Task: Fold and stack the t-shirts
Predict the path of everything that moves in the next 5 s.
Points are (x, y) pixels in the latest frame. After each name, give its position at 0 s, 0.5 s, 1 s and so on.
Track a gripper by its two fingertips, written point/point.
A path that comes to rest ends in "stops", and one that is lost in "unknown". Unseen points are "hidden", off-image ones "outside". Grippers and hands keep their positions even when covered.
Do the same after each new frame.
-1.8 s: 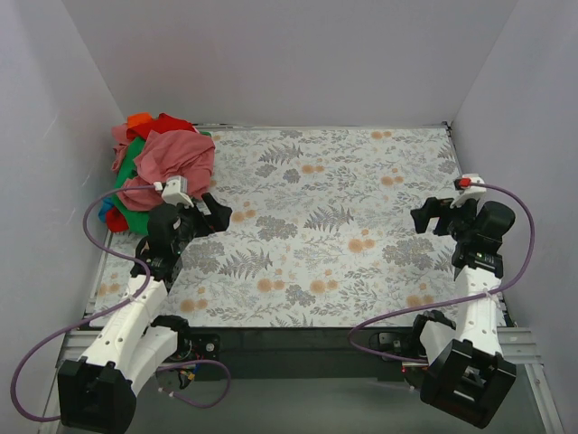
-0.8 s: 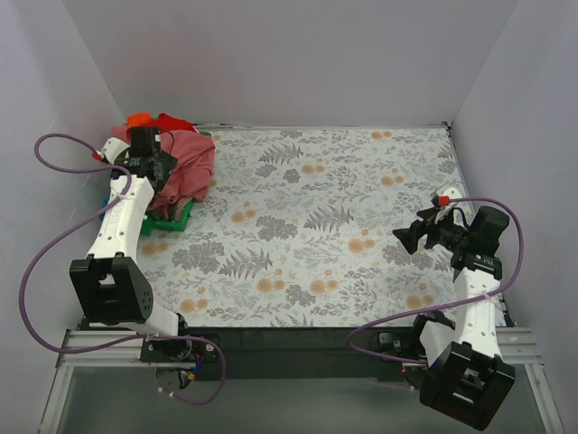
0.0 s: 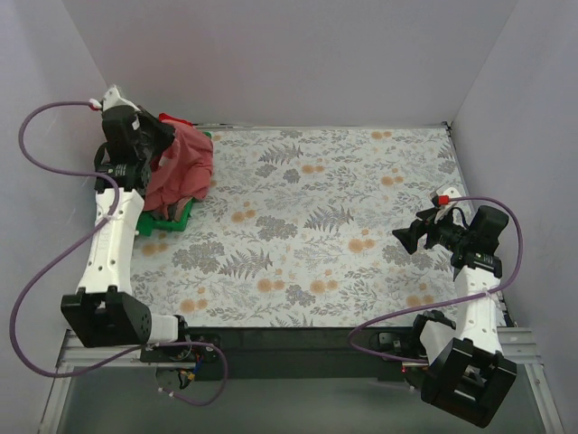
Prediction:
salmon-pink t-shirt: (178, 167) (206, 154) (264, 152) (299, 160) (319, 211) (322, 229) stops
robot's left gripper: (171, 129)/(173, 128) (218, 45)/(219, 45) (275, 44)/(276, 44) (295, 36)/(296, 36) (291, 143)/(302, 141) (247, 203)/(270, 201) (257, 249)/(276, 240) (271, 245)/(289, 236) (284, 243)/(295, 239) (291, 238)/(294, 237) (293, 228)/(295, 227)
robot's right gripper: (394, 229)/(416, 213) (393, 230)/(416, 214) (393, 230)/(415, 214) (393, 230)/(415, 215) (393, 231)/(415, 215) (375, 245)/(389, 225) (365, 250)/(376, 232) (368, 252)/(379, 239) (365, 250)/(374, 238) (366, 247)/(369, 243) (368, 240)/(368, 240)

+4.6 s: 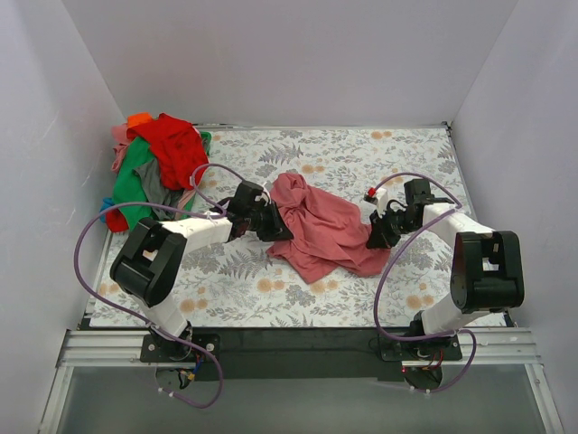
salmon-pink t-shirt: (322, 229) (324, 223) (325, 202) (324, 166) (321, 169) (321, 215) (326, 223) (329, 228) stops
robot's left gripper: (292, 237)/(294, 237) (293, 222)/(295, 222) (297, 165)/(299, 165) (285, 86)/(286, 85) (272, 141)/(273, 140) (250, 147)/(251, 148) (261, 174)/(276, 156) (240, 189)/(260, 183) (234, 225)/(256, 222) (233, 233)/(255, 230) (234, 233)/(255, 231)
robot's right gripper: (367, 245)/(367, 245) (371, 232)/(371, 232) (384, 172)/(384, 172) (404, 100)/(404, 100) (403, 151)/(403, 151) (409, 155)/(409, 155) (377, 168)/(398, 155) (337, 260)/(340, 242) (336, 273)/(339, 258) (333, 264)/(333, 264) (327, 272)/(328, 264)

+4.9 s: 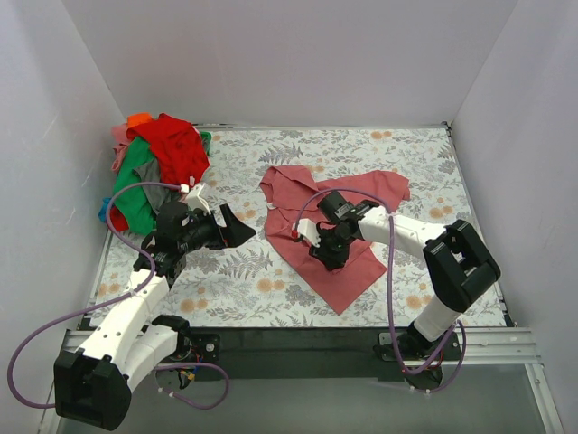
salmon-pink t-shirt: (329, 228) (329, 228) (329, 227) (334, 221) (333, 221) (332, 222) (332, 222) (332, 222) (331, 223) (321, 239) (316, 251)
robot's left gripper: (234, 233)/(255, 231) (236, 233)/(257, 232) (248, 237)/(263, 238) (252, 242)/(265, 241) (253, 252)/(268, 245) (271, 277)/(292, 270) (296, 288)/(320, 288) (312, 286)/(331, 287) (318, 284)/(320, 285) (288, 315)/(290, 315) (275, 325)/(277, 325)
robot's right gripper: (328, 270)/(329, 262) (330, 267)/(330, 267) (339, 244)/(339, 244) (412, 157)/(412, 157) (406, 155)/(428, 145) (363, 243)/(370, 227) (375, 246)/(385, 233) (377, 245)/(388, 233) (377, 246)/(389, 234) (380, 244)/(392, 232) (389, 225)/(402, 214)

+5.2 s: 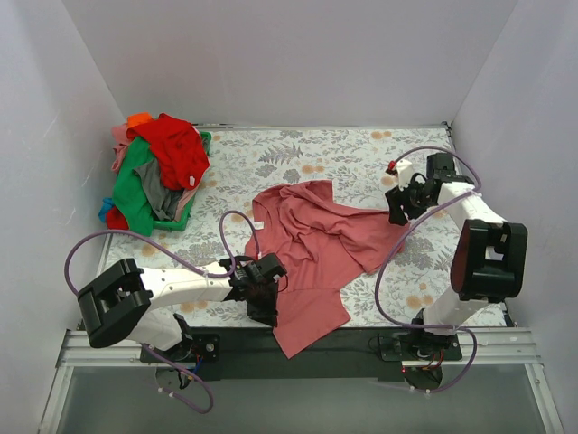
salmon-pink t-shirt: (316, 252) (319, 250) (321, 247) (331, 240) (342, 236) (342, 236) (335, 242) stops
robot's left gripper: (275, 325)/(277, 325) (275, 325)/(277, 325) (275, 325)/(277, 325) (272, 327)/(275, 327) (268, 324)/(270, 324) (267, 309)/(285, 308) (297, 207)/(319, 210) (303, 199)/(319, 204) (302, 193)/(312, 196) (307, 190)/(319, 193) (313, 183)/(321, 186)
robot's right gripper: (390, 221)/(403, 211) (386, 214)/(395, 208) (388, 201)/(388, 201) (414, 145)/(414, 145) (433, 136)/(433, 136) (437, 141)/(437, 141) (410, 197)/(410, 197) (405, 196)/(405, 196) stops

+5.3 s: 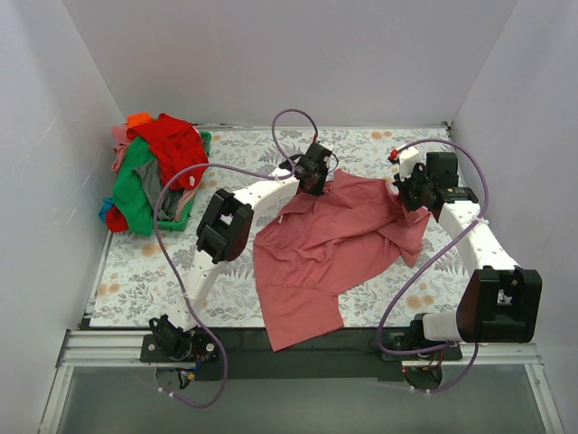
salmon-pink t-shirt: (331, 244) (332, 239) (345, 177) (338, 153) (333, 152) (331, 176) (331, 212) (332, 225) stops
robot's left gripper: (315, 190)/(318, 191) (304, 168)/(306, 169) (258, 106)/(260, 106) (191, 90)/(194, 90) (218, 91)/(221, 91) (186, 82)/(189, 83) (244, 139)/(246, 139) (228, 167)/(250, 156) (240, 270)/(258, 257) (236, 282)/(252, 271) (246, 271)/(258, 263)
robot's right gripper: (400, 198)/(400, 198) (409, 170)/(409, 170) (460, 83)/(460, 83) (501, 63)/(501, 63) (479, 72)/(479, 72) (514, 39)/(514, 39) (407, 103)/(408, 102) (411, 152)/(437, 130) (407, 225)/(428, 206) (424, 267)/(444, 253) (425, 269)/(443, 260)

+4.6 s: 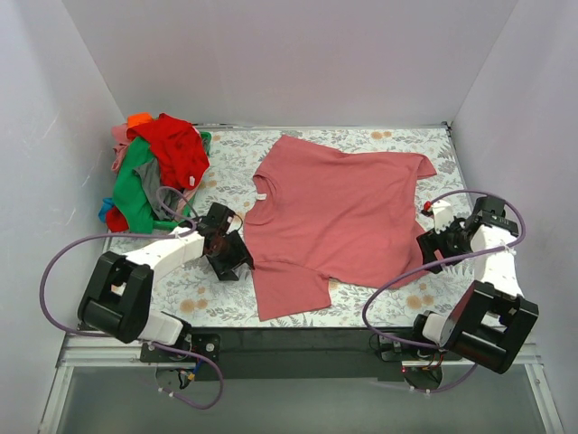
salmon-pink t-shirt: (334, 222) (334, 222) (334, 222) (334, 222) (333, 220) (333, 220) (333, 218) (333, 203) (348, 148) (354, 93) (306, 218)
robot's left gripper: (238, 278)/(253, 268) (247, 271)/(259, 263) (254, 267)/(257, 265) (252, 266)/(254, 265) (249, 258)/(251, 257) (250, 263)/(252, 262) (251, 264)/(253, 263) (249, 231)/(251, 230) (246, 88)/(248, 86) (205, 37)/(207, 35) (237, 239)/(238, 238)
robot's right gripper: (424, 267)/(445, 254) (423, 270)/(439, 262) (427, 259)/(443, 253) (428, 257)/(428, 257) (432, 239)/(439, 236) (430, 252)/(445, 247) (435, 259)/(435, 259) (453, 197)/(453, 197) (429, 69)/(429, 69) (529, 33)/(529, 33) (440, 236)/(440, 236)

